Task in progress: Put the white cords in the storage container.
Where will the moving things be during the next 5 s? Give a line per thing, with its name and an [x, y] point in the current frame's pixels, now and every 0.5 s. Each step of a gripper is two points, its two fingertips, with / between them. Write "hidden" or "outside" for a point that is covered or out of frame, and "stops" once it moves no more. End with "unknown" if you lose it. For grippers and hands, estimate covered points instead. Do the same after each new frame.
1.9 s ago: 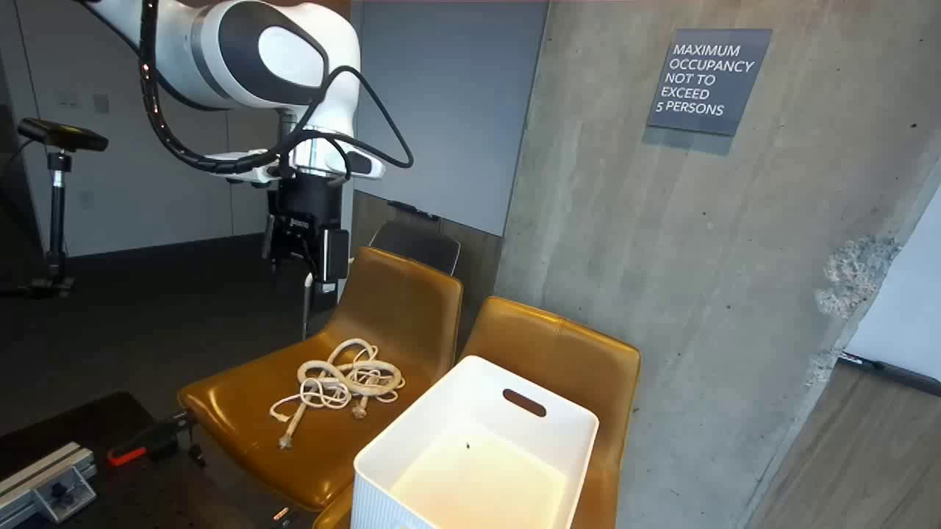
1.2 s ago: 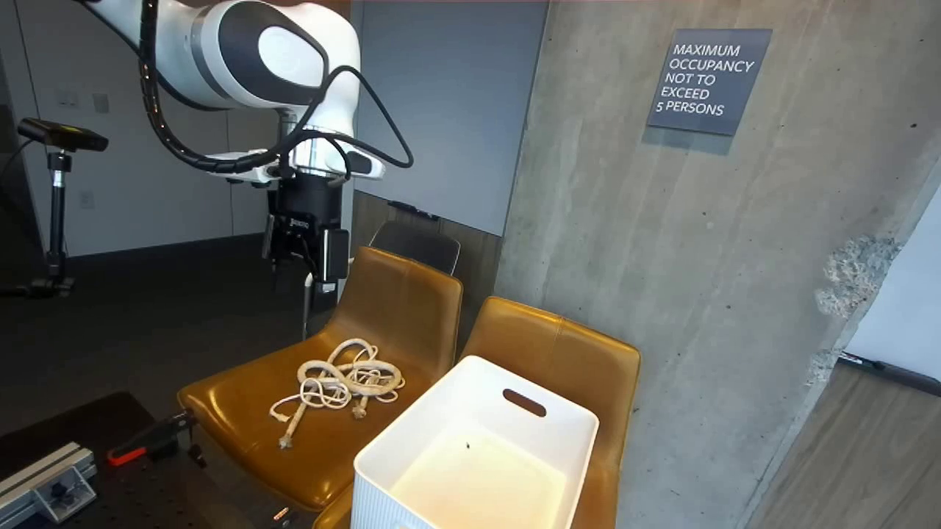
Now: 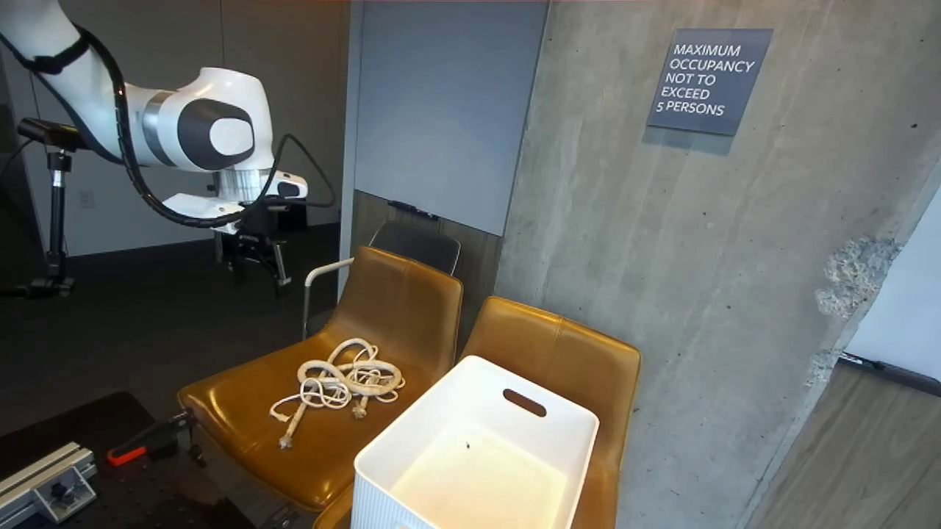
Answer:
short thick white rope: [350, 376] [350, 376] [350, 376] [350, 376] [349, 377] [347, 379] [346, 374] [346, 362] [354, 340] [388, 304] [439, 265]
thin white cord: [338, 391] [338, 391] [338, 391] [338, 391] [338, 392] [338, 393] [341, 392] [345, 380] [351, 365] [369, 346] [400, 328]
gripper: [283, 295]/[246, 284] [318, 296]/[284, 288] [341, 332]/[308, 327] [363, 360]/[331, 357] [367, 391]/[335, 388] [358, 407]/[333, 405] [349, 409]/[343, 408] [347, 380]/[347, 380] [359, 324]/[359, 324] [392, 282]/[392, 282] [444, 230]/[444, 230]

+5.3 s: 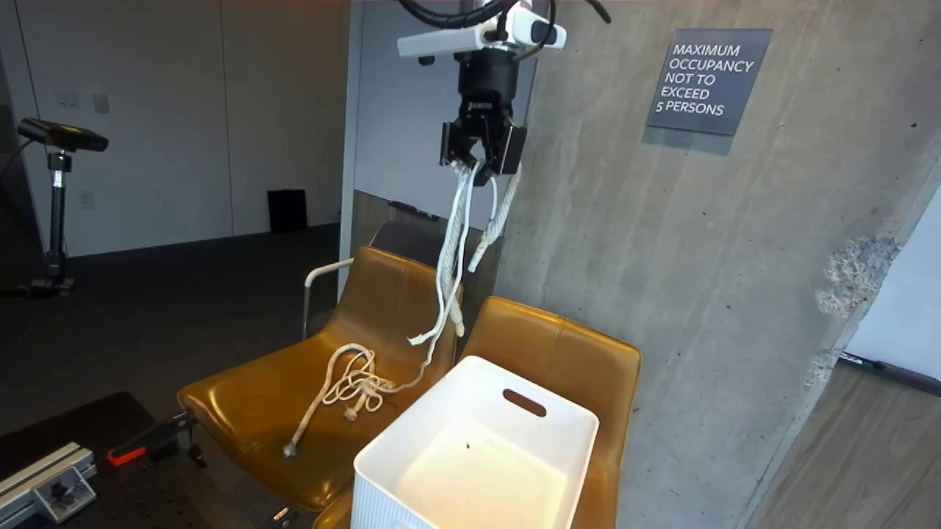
short thick white rope: [470, 241] [518, 265] [507, 335] [498, 394] [490, 454] [484, 494] stops
thin white cord: [421, 317] [459, 337] [438, 370] [420, 395] [403, 419] [391, 435] stops
gripper: [479, 195]/[479, 195] [543, 215]/[543, 215] [530, 293]/[530, 293] [518, 332]/[491, 322] [467, 340]/[418, 323] [368, 325]/[325, 318] [337, 318]/[297, 317] [353, 346]/[316, 345] [338, 391]/[301, 390] [355, 392]/[320, 392] [369, 389]/[335, 391]

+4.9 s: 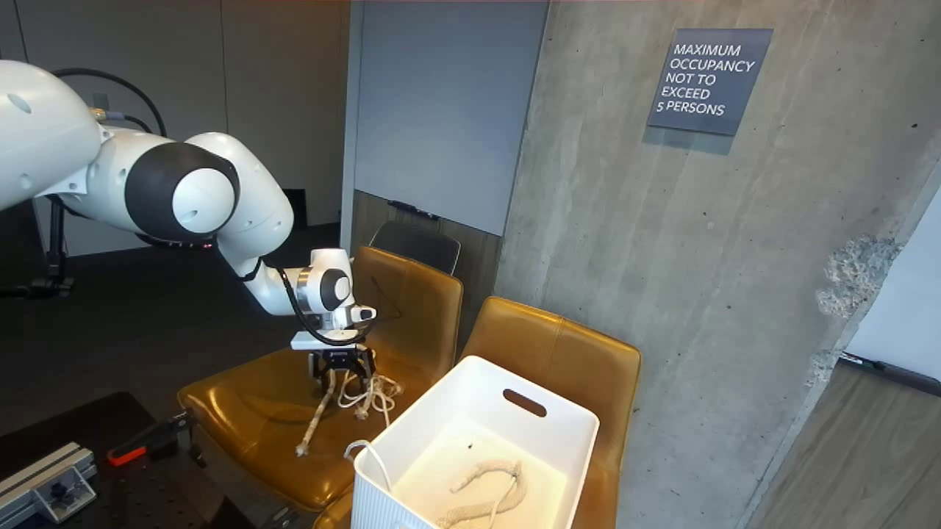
long thick white rope: [338, 394] [349, 394] [360, 394] [366, 397] [361, 397] [365, 374] [384, 353] [423, 332] [481, 280] [537, 226] [523, 296]
thin white cord: [396, 435] [397, 435] [398, 435] [398, 437] [396, 435] [398, 416] [406, 386] [431, 361] [474, 313] [528, 257] [512, 316]
gripper: [365, 390]/[330, 391] [378, 386]/[345, 389] [388, 388]/[355, 392] [386, 404]/[359, 407] [372, 409]/[365, 410] [372, 362]/[372, 362] [408, 313]/[408, 313] [458, 264]/[458, 264] [520, 196]/[520, 196] [589, 91]/[589, 91] [522, 183]/[522, 183]

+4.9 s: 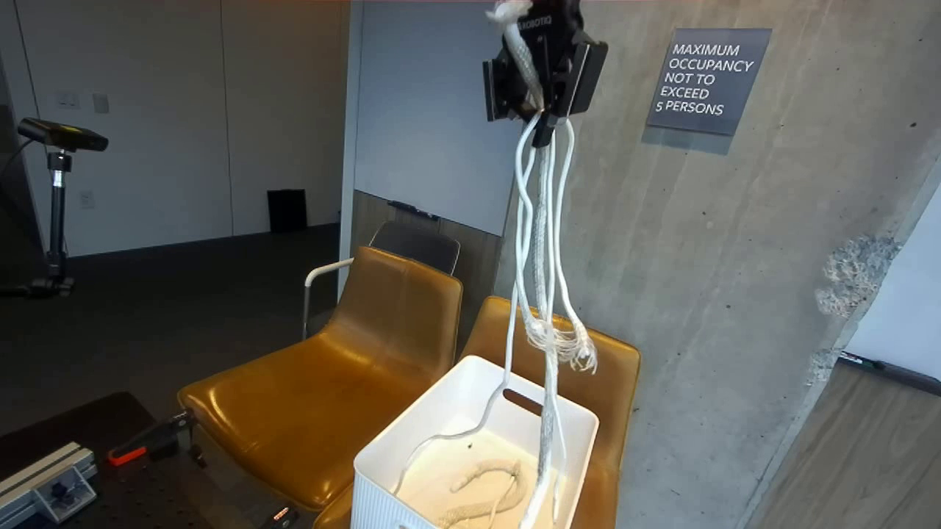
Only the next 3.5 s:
long thick white rope: [541, 282] [475, 335] [470, 362] [475, 389] [480, 444] [481, 474] stops
thin white cord: [526, 301] [473, 358] [469, 377] [473, 398] [473, 458] [473, 489] stops
gripper: [546, 150]/[546, 150] [495, 224]/[495, 224] [476, 256]/[476, 256] [499, 277]/[497, 276] [518, 297]/[488, 289] [463, 335]/[417, 317] [432, 343]/[388, 324] [432, 343]/[389, 324]

